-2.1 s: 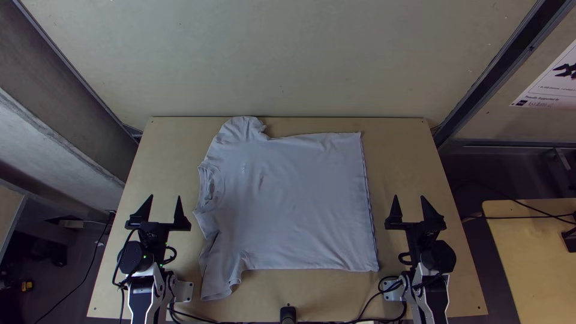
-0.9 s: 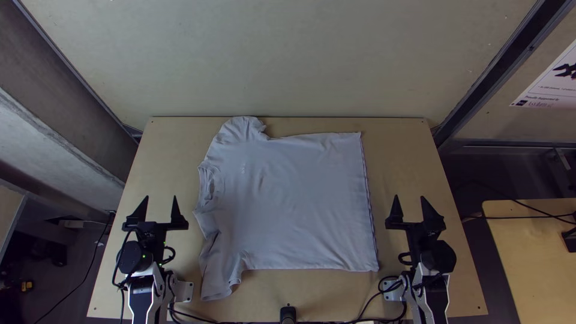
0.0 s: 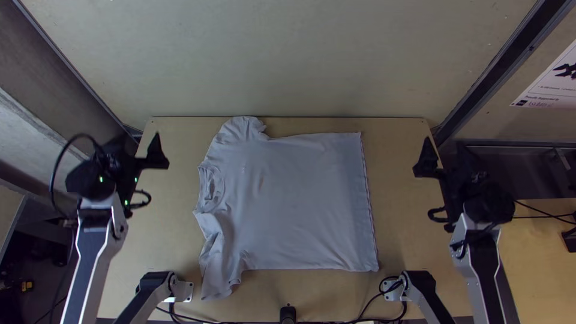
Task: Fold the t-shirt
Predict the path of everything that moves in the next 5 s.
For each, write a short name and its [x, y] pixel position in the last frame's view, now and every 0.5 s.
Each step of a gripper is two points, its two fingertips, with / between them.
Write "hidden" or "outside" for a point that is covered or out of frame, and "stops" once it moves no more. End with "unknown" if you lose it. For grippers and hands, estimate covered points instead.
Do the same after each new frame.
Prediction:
light grey t-shirt: [281, 203] [281, 203] [281, 203] [281, 203] [281, 203] [281, 203] [281, 203] [281, 203] [280, 200] [279, 190] [279, 191]
robot's left gripper: [130, 129]/[164, 132] [149, 100]/[180, 101] [179, 99]/[205, 100] [198, 107]/[220, 108] [214, 119]/[234, 121] [216, 123]/[235, 125] [216, 122]/[235, 124] [215, 122]/[235, 123] [214, 117]/[234, 117] [222, 99]/[222, 99] [214, 112]/[214, 112]
robot's right gripper: [424, 134]/[458, 138] [410, 102]/[442, 106] [386, 100]/[413, 106] [372, 105]/[396, 112] [365, 112]/[386, 119] [363, 117]/[384, 125] [355, 125]/[375, 133] [346, 130]/[365, 136] [349, 126]/[368, 133] [350, 117]/[369, 123] [352, 114]/[372, 120]

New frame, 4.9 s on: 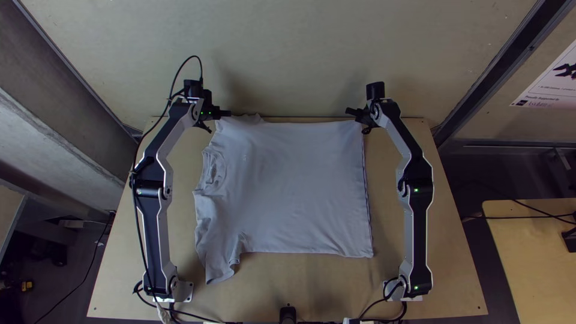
light grey t-shirt: [279, 190] [279, 195] [278, 200] [278, 204] stops
robot's left gripper: [216, 111]/[216, 111] [212, 120]/[212, 120] [208, 134]/[208, 134] [203, 153]/[207, 154] [196, 172]/[217, 174] [185, 175]/[207, 175] [175, 186]/[200, 189] [175, 229]/[200, 233] [177, 245]/[202, 250] [178, 247]/[202, 253] [183, 248]/[207, 255]
robot's right gripper: [351, 115]/[371, 121] [353, 120]/[374, 126] [356, 133]/[377, 137] [357, 150]/[379, 154] [357, 166]/[379, 170] [368, 164]/[391, 169] [382, 168]/[409, 175] [381, 190]/[410, 194] [378, 197]/[405, 200] stops

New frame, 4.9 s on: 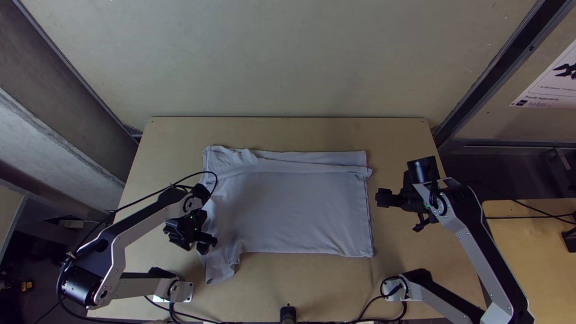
light grey t-shirt: [278, 206] [278, 205] [278, 204] [278, 204] [277, 204] [276, 201] [277, 192] [280, 183] [281, 178] [281, 176] [283, 174]
robot's left gripper: [182, 248]/[206, 255] [188, 248]/[212, 255] [183, 234]/[207, 238] [179, 234]/[204, 237] [178, 233]/[203, 237] [175, 235]/[175, 235] [177, 220]/[177, 220] [183, 189]/[183, 189] [190, 171]/[190, 171] [199, 154]/[199, 154] [196, 156]/[217, 157]
robot's right gripper: [377, 197]/[405, 201] [372, 209]/[399, 211] [361, 238]/[387, 237] [357, 256]/[382, 252] [355, 257]/[378, 252] [356, 243]/[379, 240] [358, 221]/[382, 219] [356, 204]/[381, 202] [354, 178]/[377, 176] [351, 164]/[373, 163] [350, 167]/[372, 166]

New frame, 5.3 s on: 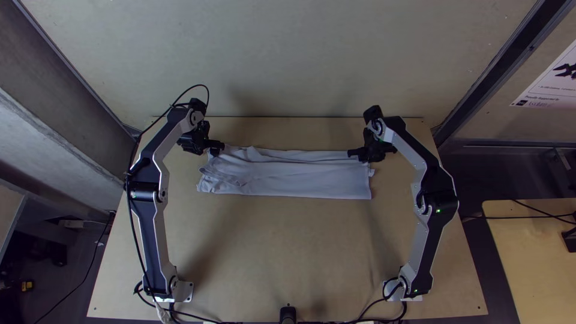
light grey t-shirt: [285, 173] [285, 173] [285, 173] [285, 173] [285, 173] [286, 173] [281, 173] [253, 171] [225, 170] [220, 170] [230, 172]
robot's left gripper: [195, 153]/[217, 156] [190, 147]/[212, 147] [181, 151]/[195, 141] [191, 168]/[202, 159] [206, 172]/[216, 163] [224, 172]/[239, 167] [214, 171]/[234, 169] [154, 167]/[177, 168] [133, 149]/[159, 157] [171, 144]/[194, 160] [214, 149]/[233, 166]
robot's right gripper: [355, 162]/[378, 160] [371, 143]/[396, 143] [378, 131]/[405, 134] [372, 132]/[398, 135] [372, 132]/[398, 135] [371, 134]/[398, 137] [369, 138]/[395, 141] [369, 144]/[396, 147] [369, 147]/[395, 150] [374, 147]/[400, 151] [378, 150]/[404, 155]

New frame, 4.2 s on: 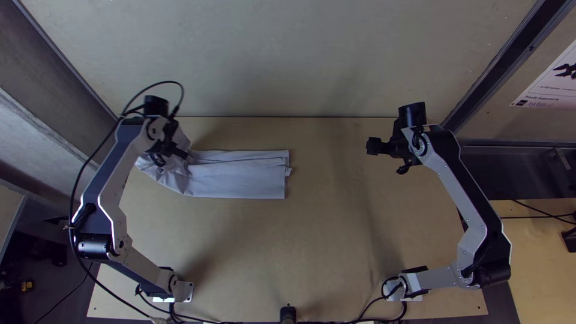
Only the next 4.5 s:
light grey t-shirt: [214, 169] [224, 171] [234, 173] [242, 175] stops
robot's left gripper: [148, 141]/[173, 154] [189, 146]/[211, 163] [226, 153]/[245, 169] [290, 177]/[310, 182] [269, 156]/[291, 161] [188, 102]/[217, 107] [114, 106]/[152, 108] [109, 171]/[149, 172] [139, 189]/[172, 189] [151, 196]/[181, 198]
robot's right gripper: [369, 147]/[396, 150] [377, 149]/[403, 154] [379, 150]/[405, 156] [382, 153]/[408, 159] [388, 145]/[414, 151] [418, 102]/[449, 108] [446, 104]/[491, 104] [449, 177]/[494, 176] [416, 187]/[452, 187] [394, 195]/[423, 195]

